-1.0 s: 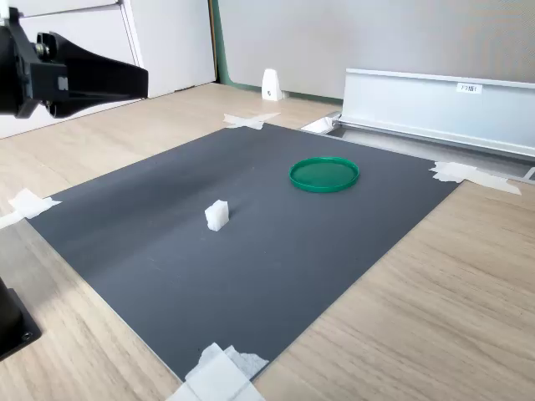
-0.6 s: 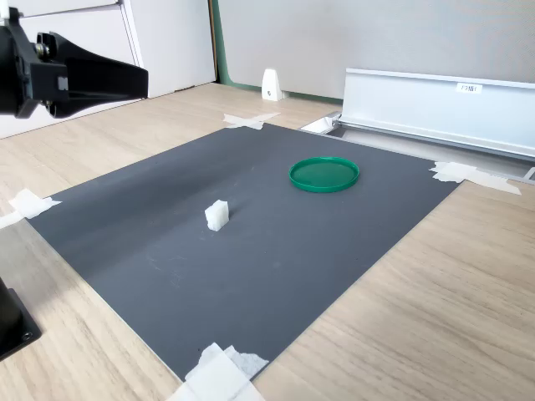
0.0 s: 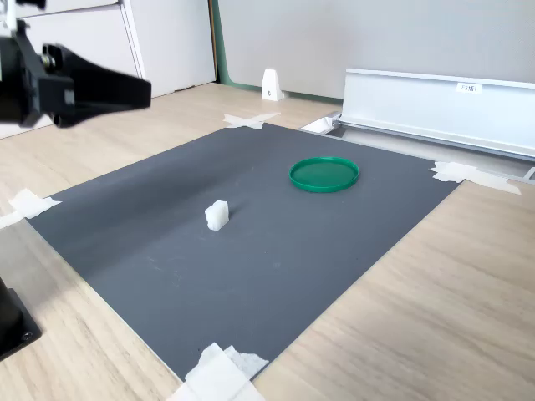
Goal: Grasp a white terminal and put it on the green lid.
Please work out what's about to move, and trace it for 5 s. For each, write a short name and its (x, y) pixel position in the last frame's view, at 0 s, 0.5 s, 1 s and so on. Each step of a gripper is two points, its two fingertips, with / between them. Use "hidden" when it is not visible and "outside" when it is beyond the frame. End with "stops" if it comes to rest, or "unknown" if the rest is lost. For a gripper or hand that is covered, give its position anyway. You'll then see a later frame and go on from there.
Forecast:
white terminal block: (217, 216) (217, 216) (217, 216) (217, 216) (217, 216) (217, 216) (217, 216) (217, 216) (225, 206) (268, 166) (326, 152)
gripper: (139, 80)/(139, 80) (144, 100)/(144, 100) (150, 49)/(150, 49) (158, 92)/(158, 92) (155, 138)/(179, 142) (178, 177)/(236, 187) (194, 193)/(248, 206) (199, 207)/(248, 219) (217, 210)/(226, 212) (263, 151)/(273, 152) (326, 148)/(335, 149)

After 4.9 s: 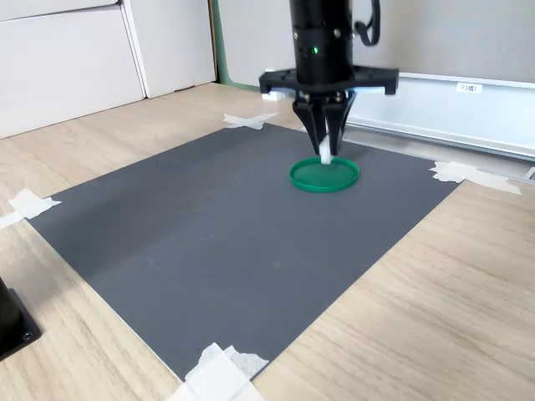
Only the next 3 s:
white terminal block: (326, 150) (325, 159) stops
gripper: (322, 137)/(331, 137) (323, 153)/(333, 155) (305, 149)/(355, 156) (324, 52)/(327, 52) (244, 7)/(244, 7) (174, 74)/(174, 75) (158, 78)/(158, 78)

